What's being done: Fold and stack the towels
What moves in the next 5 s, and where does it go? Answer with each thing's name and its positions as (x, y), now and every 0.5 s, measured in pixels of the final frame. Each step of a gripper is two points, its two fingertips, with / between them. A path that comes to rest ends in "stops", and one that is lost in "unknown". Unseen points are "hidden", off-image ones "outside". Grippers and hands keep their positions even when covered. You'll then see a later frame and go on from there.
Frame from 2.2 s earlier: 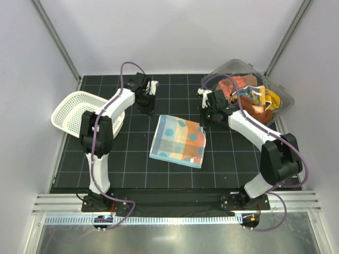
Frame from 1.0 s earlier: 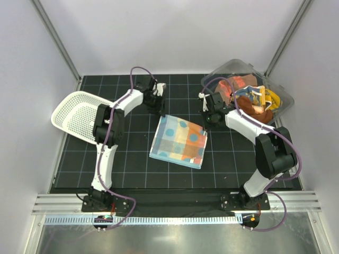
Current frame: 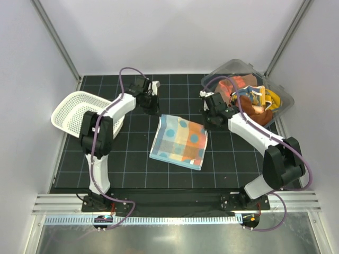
pastel polka-dot towel: (179, 142) (178, 146) (177, 150) (176, 153) (176, 156) (176, 156) (176, 157) (177, 157) (178, 157) (178, 158) (175, 157)
robot's left gripper: (161, 115)/(161, 115) (159, 125)/(159, 125) (155, 134)/(155, 134) (154, 140)/(154, 140) (151, 148)/(152, 148) (154, 140)/(162, 139) (157, 153)/(164, 153) (155, 142)/(166, 142) (148, 145)/(160, 145) (155, 151)/(160, 151) (154, 150)/(155, 150)
robot's right gripper: (205, 127)/(206, 127) (208, 139)/(208, 139) (204, 153)/(204, 153) (199, 166)/(199, 166) (198, 172)/(199, 171) (194, 166)/(200, 166) (196, 171)/(203, 172) (192, 166)/(196, 167) (199, 174)/(203, 174) (200, 173)/(204, 174) (194, 166)/(206, 168)

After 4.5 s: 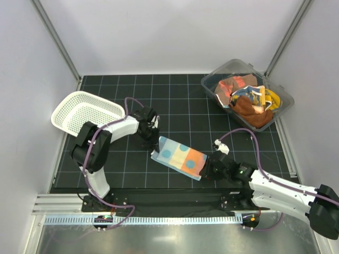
pastel polka-dot towel: (179, 158) (174, 157) (145, 141) (115, 125) (107, 121) (95, 119) (93, 120) stops
brown towel: (251, 112) (251, 112) (251, 112) (251, 112) (251, 112) (251, 112) (251, 112) (251, 112) (250, 111) (236, 110) (187, 114)
robot's left gripper: (156, 152)/(159, 152) (153, 149)/(153, 149) (120, 133)/(120, 133) (91, 107)/(91, 107) (84, 108)/(84, 108) (73, 113)/(74, 113) (71, 91)/(87, 91) (125, 102)/(145, 101) (143, 130)/(161, 131) (141, 123)/(160, 125) (127, 113)/(147, 111)
robot's right gripper: (200, 173)/(204, 174) (193, 166)/(207, 167) (193, 161)/(209, 162) (192, 161)/(208, 161) (192, 157)/(209, 155) (192, 155)/(210, 153) (187, 147)/(205, 145) (225, 83)/(243, 92) (240, 96)/(255, 104) (250, 80)/(250, 80) (200, 119)/(201, 119)

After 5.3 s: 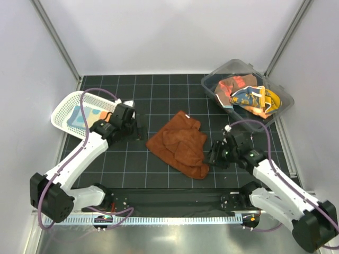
brown towel: (180, 145) (180, 145) (180, 145) (180, 145) (180, 140) (179, 133) (178, 126) (179, 143) (178, 140) (178, 131) (170, 123)
robot's left gripper: (130, 138)/(148, 135) (136, 143)/(151, 140) (140, 143)/(152, 139) (144, 140)/(154, 136) (144, 142)/(155, 138) (151, 142)/(151, 142) (153, 117)/(153, 117) (149, 117)/(149, 117) (139, 110)/(139, 110) (133, 96)/(133, 96) (134, 76)/(134, 76)
robot's right gripper: (203, 161)/(210, 164) (185, 116)/(194, 117) (181, 113)/(189, 111) (177, 114)/(183, 112) (180, 114)/(180, 114) (181, 115)/(181, 115) (195, 108)/(195, 108) (210, 117)/(211, 117) (222, 105)/(223, 105) (228, 89)/(228, 89) (194, 65)/(195, 65)

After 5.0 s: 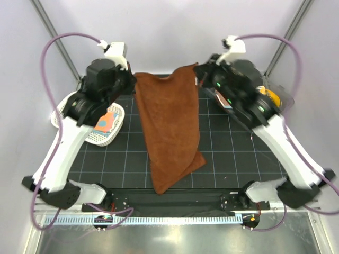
brown towel: (170, 124) (165, 103) (165, 112) (166, 120) (166, 124) (166, 125) (166, 127) (167, 128) (167, 129) stops
robot's left gripper: (135, 78)/(135, 78) (136, 61)/(136, 61) (136, 76)/(136, 76) (138, 98)/(138, 98) (139, 117)/(139, 117) (141, 124)/(141, 124) (141, 129)/(141, 129) (140, 133)/(140, 133) (141, 129)/(141, 129) (139, 139)/(141, 139) (133, 138)/(142, 140)
robot's right gripper: (196, 67)/(196, 67) (190, 56)/(191, 56) (187, 73)/(187, 73) (192, 98)/(192, 98) (192, 121)/(192, 121) (193, 126)/(193, 126) (194, 129)/(194, 129) (194, 132)/(194, 132) (195, 127)/(195, 127) (194, 139)/(195, 139) (197, 142)/(203, 143)

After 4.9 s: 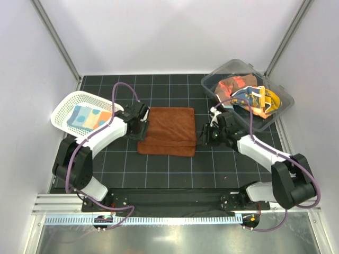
robot's left gripper: (133, 138)/(141, 140) (139, 138)/(148, 140) (144, 140)/(145, 140) (140, 141)/(140, 141) (136, 140)/(145, 140) (144, 135)/(149, 135) (146, 136)/(146, 136) (141, 137)/(144, 137) (136, 104)/(144, 105) (136, 106)/(143, 107) (139, 104)/(145, 105)
robot's right gripper: (197, 143)/(202, 143) (192, 137)/(198, 137) (191, 141)/(195, 141) (194, 147)/(198, 146) (194, 150)/(198, 150) (194, 150)/(198, 150) (194, 150)/(198, 150) (195, 147)/(200, 147) (186, 110)/(196, 108) (188, 113)/(197, 111) (187, 110)/(194, 109)

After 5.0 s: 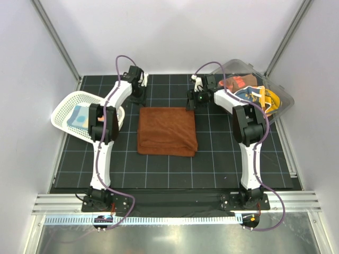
brown towel: (167, 131) (167, 131) (167, 131) (170, 121) (177, 107) (183, 122) (179, 138) (173, 129) (173, 125) stops
robot's left gripper: (140, 105)/(145, 106) (140, 109)/(146, 110) (143, 110)/(144, 110) (145, 105)/(145, 105) (143, 88)/(143, 88) (149, 106)/(149, 106) (148, 112)/(148, 112) (147, 102)/(148, 101) (135, 98)/(144, 95) (146, 132)/(155, 131) (143, 152)/(149, 150)
robot's right gripper: (187, 110)/(194, 109) (187, 109)/(195, 108) (190, 109)/(191, 109) (197, 103)/(197, 103) (205, 87)/(206, 87) (215, 104)/(215, 104) (206, 109)/(206, 109) (193, 104)/(194, 104) (191, 94)/(200, 94) (198, 126)/(204, 126) (202, 147)/(206, 148)

